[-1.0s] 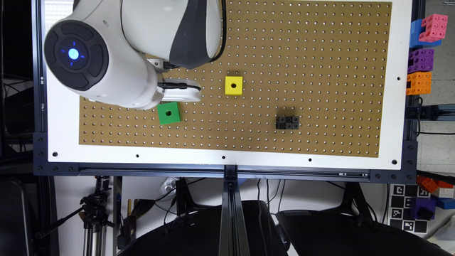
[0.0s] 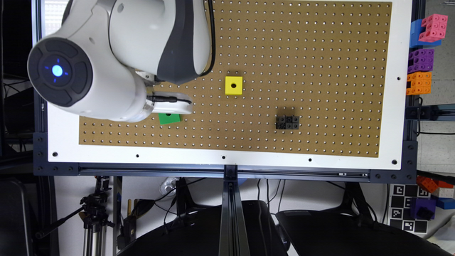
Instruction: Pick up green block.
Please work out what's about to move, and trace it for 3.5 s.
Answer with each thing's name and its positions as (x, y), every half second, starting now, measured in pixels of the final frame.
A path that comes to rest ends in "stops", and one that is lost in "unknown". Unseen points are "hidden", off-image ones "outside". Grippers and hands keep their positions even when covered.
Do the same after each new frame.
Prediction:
green block: (168, 113) (168, 113) (168, 113) (169, 113) (169, 113) (170, 114) (167, 113) (158, 111)
gripper: (159, 108) (164, 111) (166, 114) (169, 114) (170, 114) (170, 114) (164, 113) (156, 111)

